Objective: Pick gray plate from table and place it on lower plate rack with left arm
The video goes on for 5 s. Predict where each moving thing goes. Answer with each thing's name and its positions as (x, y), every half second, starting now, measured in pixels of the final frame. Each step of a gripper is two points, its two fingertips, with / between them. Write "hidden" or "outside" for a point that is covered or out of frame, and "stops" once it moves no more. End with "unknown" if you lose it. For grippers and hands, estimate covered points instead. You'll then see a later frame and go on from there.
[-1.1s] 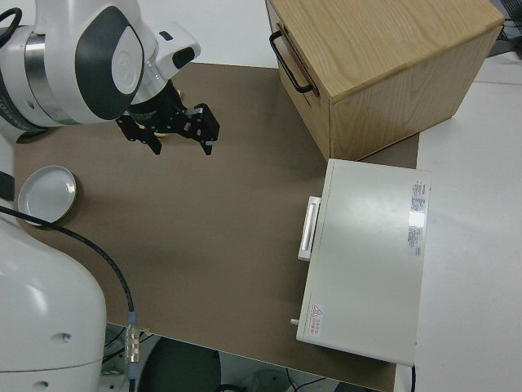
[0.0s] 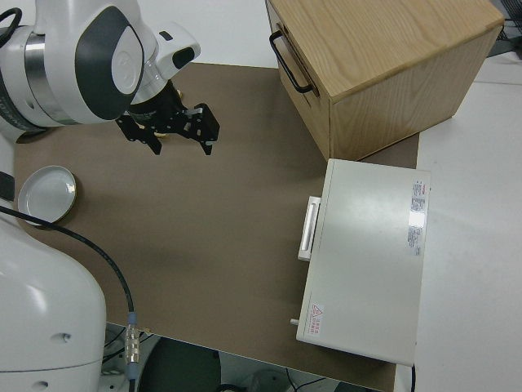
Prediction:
left gripper: outside outside outside outside outside (24, 183)/(2, 192) (30, 192)/(7, 200) (31, 196)/(15, 203) (27, 194)/(24, 197) outside outside

